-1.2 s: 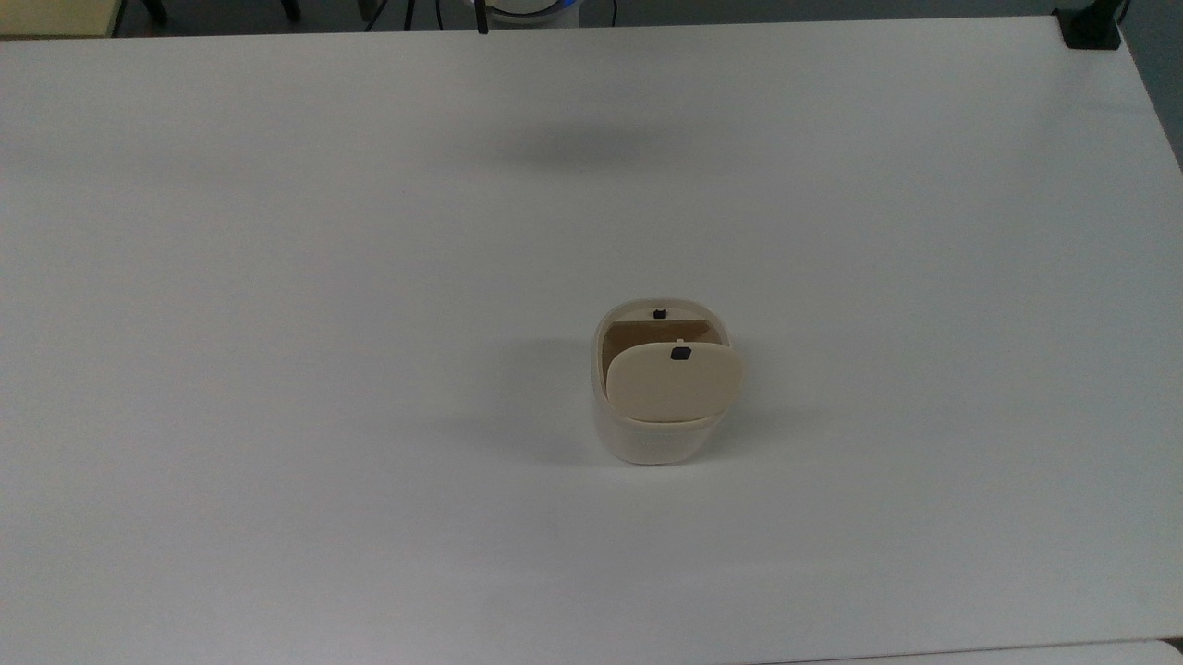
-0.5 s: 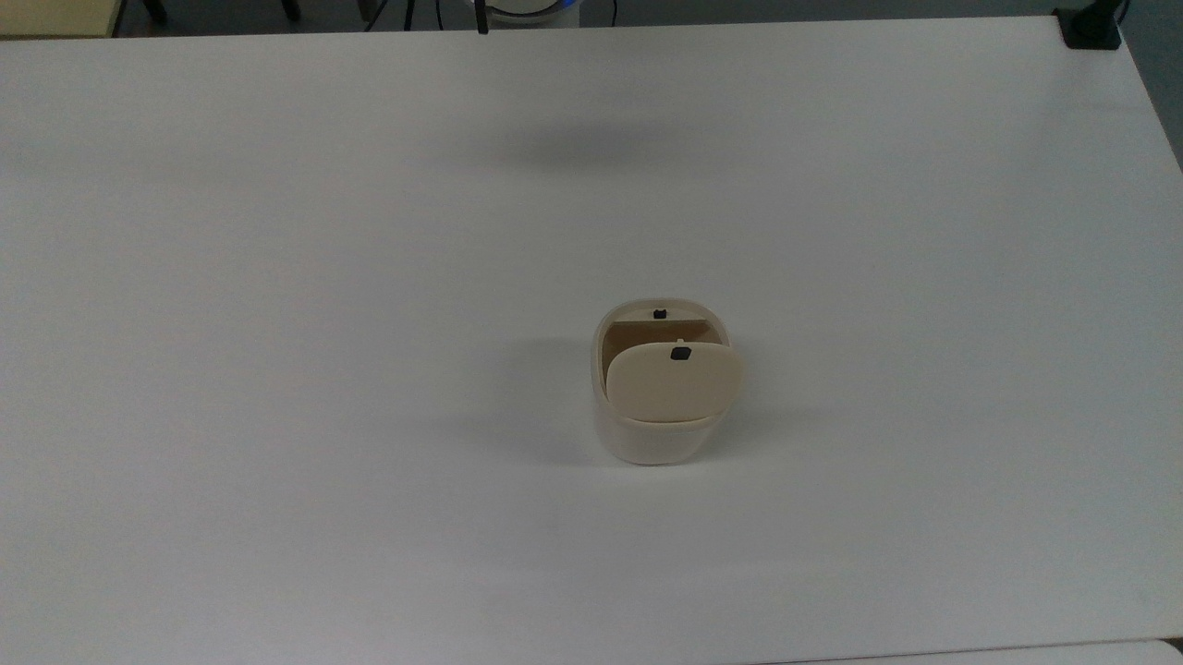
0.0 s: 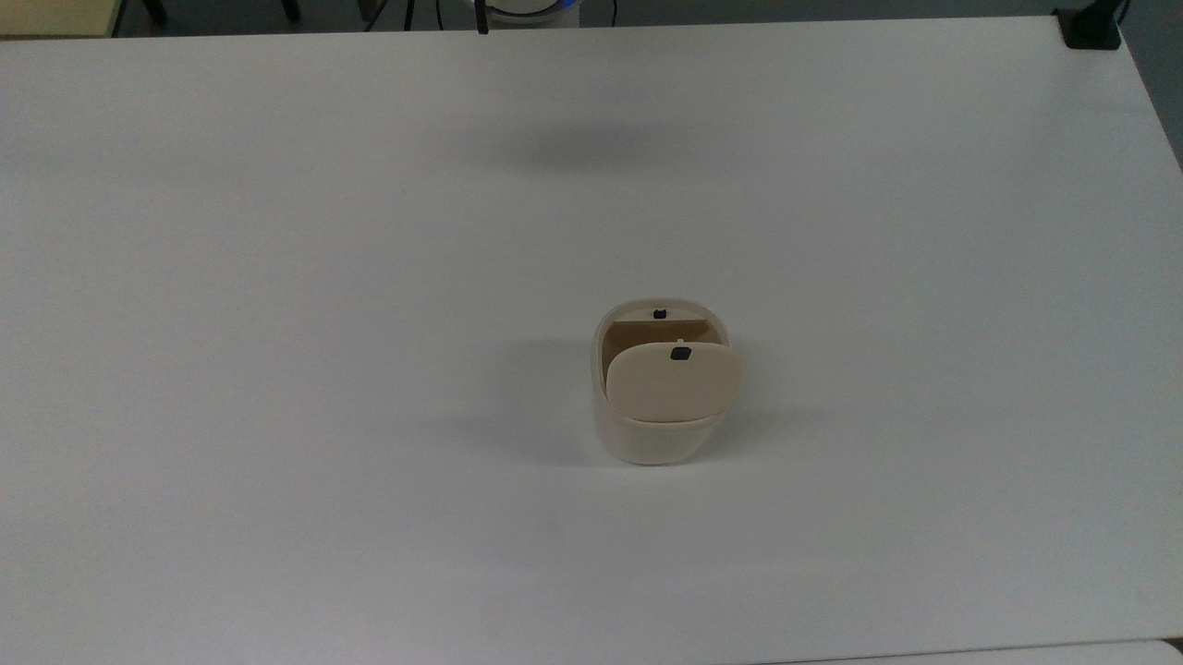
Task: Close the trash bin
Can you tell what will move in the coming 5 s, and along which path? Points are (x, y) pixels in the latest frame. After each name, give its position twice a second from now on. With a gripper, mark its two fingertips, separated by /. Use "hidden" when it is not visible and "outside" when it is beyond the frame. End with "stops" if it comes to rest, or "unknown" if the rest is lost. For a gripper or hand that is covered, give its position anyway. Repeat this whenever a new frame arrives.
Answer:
small beige trash bin: (665, 381) (665, 381) (665, 381) (665, 381) (665, 381) (665, 386) (665, 399) (664, 404) (677, 400) (701, 390) (702, 387)
gripper: (382, 14)/(485, 27) (385, 40)/(490, 49) (473, 117)/(579, 130) (595, 226)/(612, 230) (684, 329)/(685, 330) (690, 346)/(691, 346) (673, 364)/(674, 364) (668, 364)/(669, 364) (688, 358)/(689, 358) (692, 368)/(693, 368) (722, 362)/(722, 363)

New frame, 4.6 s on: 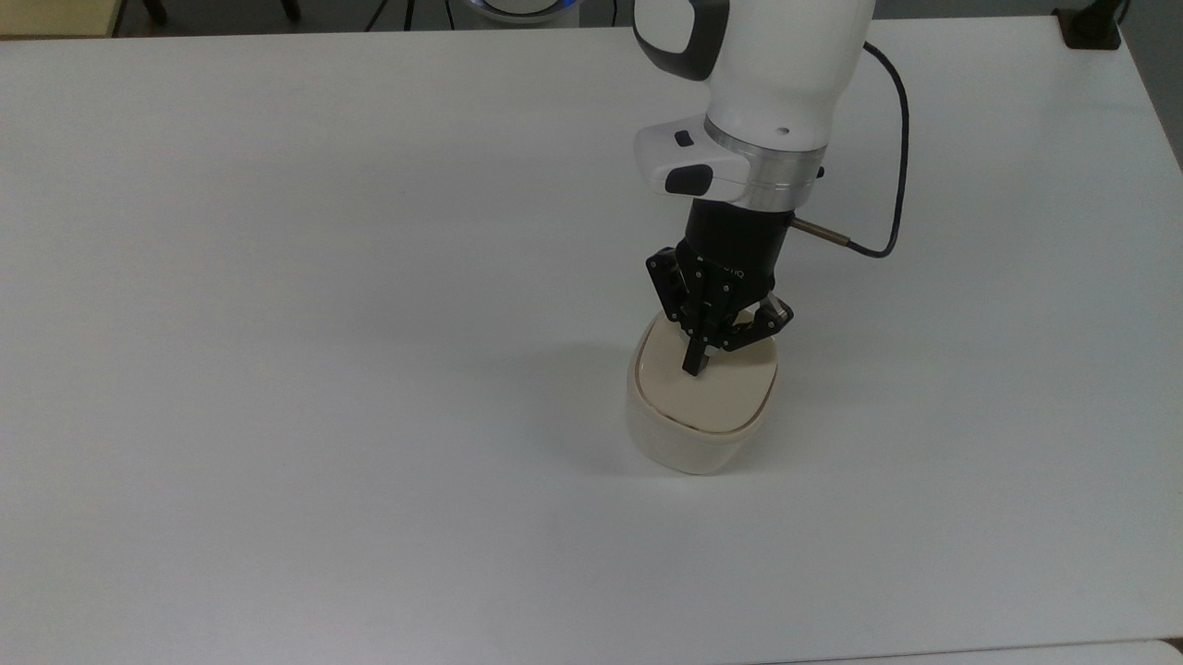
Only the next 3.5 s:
gripper: (693, 369)/(694, 370) (728, 360)/(729, 360) (732, 351)/(732, 351) (728, 317)/(729, 317) (663, 168)/(663, 169) (534, 56)/(559, 66) (402, 6)/(496, 33) outside/(458, 18)

